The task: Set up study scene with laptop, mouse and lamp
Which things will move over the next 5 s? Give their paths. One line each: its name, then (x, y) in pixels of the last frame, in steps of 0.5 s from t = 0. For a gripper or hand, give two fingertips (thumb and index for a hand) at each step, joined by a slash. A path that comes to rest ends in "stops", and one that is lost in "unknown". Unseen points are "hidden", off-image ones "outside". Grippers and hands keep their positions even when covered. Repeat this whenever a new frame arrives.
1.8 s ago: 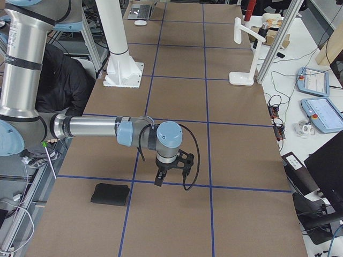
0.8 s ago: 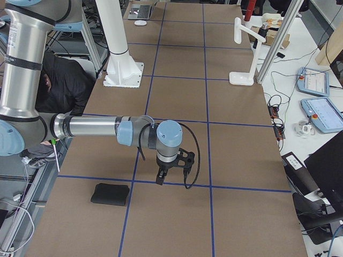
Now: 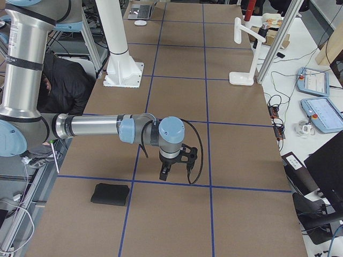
robot's right gripper: (171, 158)/(166, 176) (174, 156)/(169, 174) (175, 153)/(170, 172) (174, 151)/(170, 169) stops

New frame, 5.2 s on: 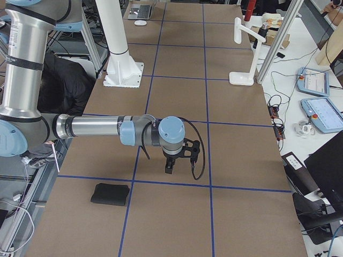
grey laptop: (143, 10) (146, 10) (150, 9) (157, 9) (166, 8) (174, 9) (179, 17) (179, 26) (178, 38) (179, 46) (180, 48)
robot's left gripper: outside outside outside outside outside outside outside (192, 1)/(193, 1) (190, 14)/(191, 15) (192, 23)/(192, 23) (193, 25)/(194, 25)

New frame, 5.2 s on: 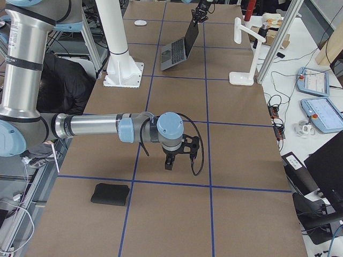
grey laptop: (181, 49) (182, 52) (183, 55) (184, 58) stops
robot's left gripper: (194, 27)/(195, 27) (199, 32)/(199, 32) (200, 36)/(200, 36) (200, 42)/(200, 42) (199, 42)/(201, 43) (196, 39)/(206, 43) (200, 33)/(211, 36) (202, 23)/(213, 26) (203, 15)/(214, 18) (200, 11)/(209, 15) (200, 11)/(208, 14)
robot's right gripper: (175, 147)/(171, 165) (175, 147)/(171, 165) (175, 147)/(171, 165) (175, 147)/(171, 165) (175, 147)/(171, 165) (175, 147)/(171, 166) (178, 144)/(174, 162) (178, 140)/(175, 158) (175, 138)/(174, 156) (163, 139)/(161, 157) (143, 156)/(144, 174)

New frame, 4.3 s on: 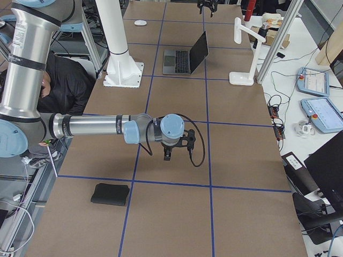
robot's right gripper: (167, 137)/(166, 155) (148, 150)/(148, 168) (136, 168)/(140, 185) (132, 175)/(137, 192) (129, 179)/(135, 195) (126, 181)/(132, 197) (123, 182)/(129, 198) (120, 182)/(125, 199) (118, 183)/(124, 199) (118, 186)/(121, 196) (119, 190)/(119, 191)

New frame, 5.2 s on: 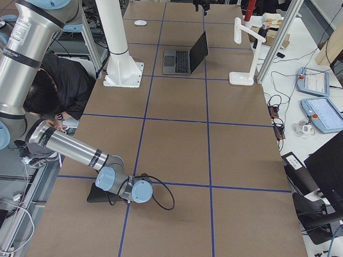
black mouse pad: (106, 192) (122, 170) (138, 149) (149, 127) (158, 105) (163, 94) (165, 92) (166, 90) (168, 89) (169, 89) (171, 88)
robot's left gripper: (197, 10)/(205, 14) (197, 10)/(205, 14) (196, 10)/(203, 15) (194, 10)/(199, 15) (193, 7)/(195, 13) (193, 3)/(195, 9) stops
robot's right gripper: (121, 187)/(121, 187) (128, 163)/(128, 164) (140, 138)/(140, 138) (153, 117)/(153, 117) (164, 92)/(164, 92) (167, 79)/(167, 79) (167, 79)/(167, 79) (170, 78)/(170, 78) (174, 79)/(174, 79) (178, 77)/(178, 77) (180, 78)/(180, 78)

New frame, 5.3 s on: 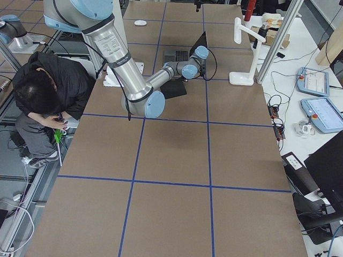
hand on the left: (59, 117)/(68, 123) (59, 118)/(67, 123) (58, 121)/(65, 126) (56, 128)/(60, 134) (55, 136)/(56, 143) (57, 142)/(56, 151) (60, 145)/(58, 155) (62, 144)/(60, 155) (62, 145)/(60, 155) stops
robot's left gripper: (195, 3)/(197, 9) (195, 3)/(197, 9) (195, 3)/(197, 9) (195, 3)/(197, 9) (195, 3)/(197, 9) (194, 2)/(195, 9) (185, 2)/(186, 8) (173, 7)/(175, 13) (162, 13)/(163, 18) (155, 12)/(157, 17) (150, 14)/(151, 20)
robot's right gripper: (181, 80)/(181, 80) (181, 81)/(181, 81) (182, 80)/(182, 82) (184, 75)/(185, 85) (190, 75)/(190, 86) (200, 79)/(200, 90) (212, 95)/(211, 107) (211, 117)/(211, 130) (203, 138)/(204, 153) (202, 144)/(203, 159) (200, 144)/(201, 159)

